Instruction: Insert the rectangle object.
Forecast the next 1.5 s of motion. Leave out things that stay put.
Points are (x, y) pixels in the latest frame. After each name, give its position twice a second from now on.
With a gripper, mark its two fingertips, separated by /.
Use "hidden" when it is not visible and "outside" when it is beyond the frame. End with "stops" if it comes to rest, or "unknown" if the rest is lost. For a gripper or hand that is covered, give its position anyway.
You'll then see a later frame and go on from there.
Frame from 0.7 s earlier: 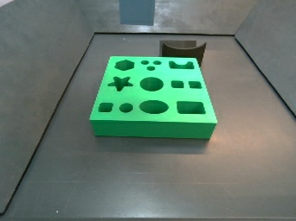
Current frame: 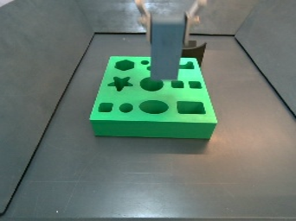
blue rectangular block: (166, 48) (182, 73) (193, 88) (196, 90)
robot gripper: (149, 42)/(185, 45) (165, 70)/(202, 71) (177, 87)/(213, 88) (181, 87)/(216, 89)

